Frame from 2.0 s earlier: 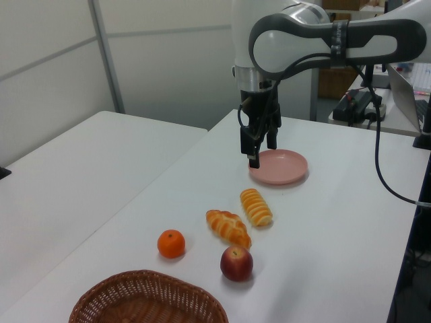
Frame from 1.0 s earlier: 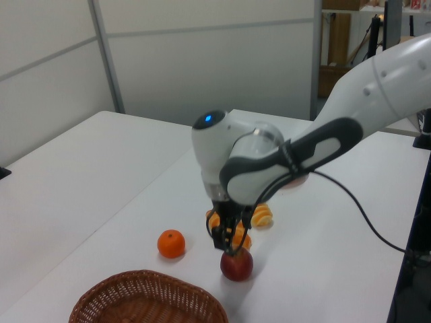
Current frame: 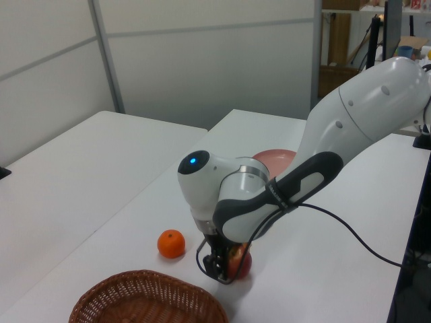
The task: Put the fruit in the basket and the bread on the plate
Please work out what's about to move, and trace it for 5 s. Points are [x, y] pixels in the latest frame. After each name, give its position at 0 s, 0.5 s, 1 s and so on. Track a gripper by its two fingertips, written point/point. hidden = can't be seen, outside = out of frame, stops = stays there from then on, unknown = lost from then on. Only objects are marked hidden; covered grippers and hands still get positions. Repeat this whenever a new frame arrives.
red apple: [236, 262] [205, 221] [196, 289] [178, 317] [166, 317] stops
golden croissant: hidden [229, 228] hidden [229, 228] [229, 228] [229, 228] [229, 228] [231, 226] [230, 208] [247, 164] [276, 162]
gripper: [240, 254]/[224, 279] [210, 214]/[189, 235] [195, 287]/[173, 319] [196, 281]/[171, 315] [220, 206]/[191, 223] [220, 206]/[190, 213] [236, 217]/[206, 225] [244, 229]/[217, 242] [232, 210]/[217, 216] [255, 160]/[245, 162] [288, 163]/[280, 165]

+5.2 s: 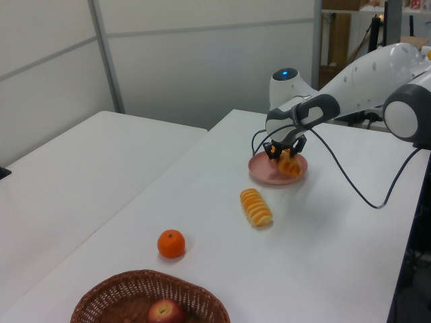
orange: [171, 244] [171, 244] [171, 244] [171, 244] [171, 244] [171, 244] [171, 244] [170, 244] [165, 242] [152, 247] [152, 278]
gripper: [290, 161]/[278, 164] [294, 152]/[270, 159] [286, 147]/[262, 155] [225, 173]/[199, 184] [205, 211]/[179, 227] [196, 224]/[169, 240] [186, 232]/[159, 249] [183, 240]/[157, 258] [177, 241]/[155, 254] [169, 217]/[144, 232] [165, 274]/[139, 296]

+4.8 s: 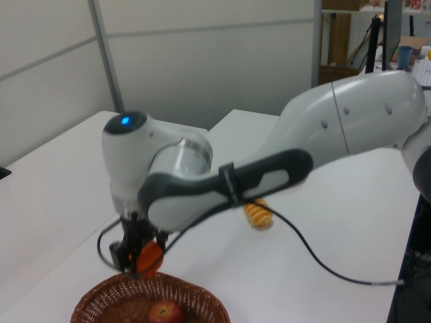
orange: [146, 258] [146, 292] [120, 300] stops
striped bread roll: [256, 207] [256, 207] [256, 207] [256, 207] [256, 207] [256, 207] [256, 199] [256, 175] [266, 166] [273, 158] [269, 162]
gripper: [161, 253]/[134, 272] [169, 276]/[138, 302] [169, 245]/[136, 265] [235, 183]/[205, 194] [254, 190]/[226, 200] [264, 202]/[237, 212] [266, 205]/[244, 215] [261, 180]/[252, 182] [269, 162]/[262, 164] [277, 162]/[264, 165] [283, 149]/[260, 157]

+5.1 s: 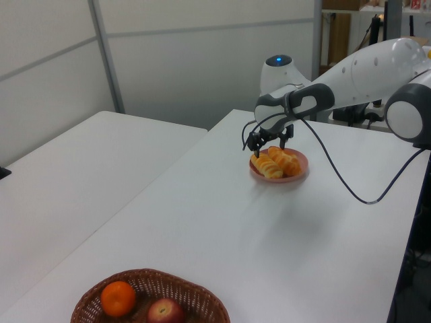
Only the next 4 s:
gripper: [280, 149]/[257, 157] [269, 133]/[245, 146] [259, 141]/[238, 158] [260, 141]/[240, 158] [261, 141]/[240, 158] [261, 140]/[241, 157] [264, 138]/[243, 154] stops

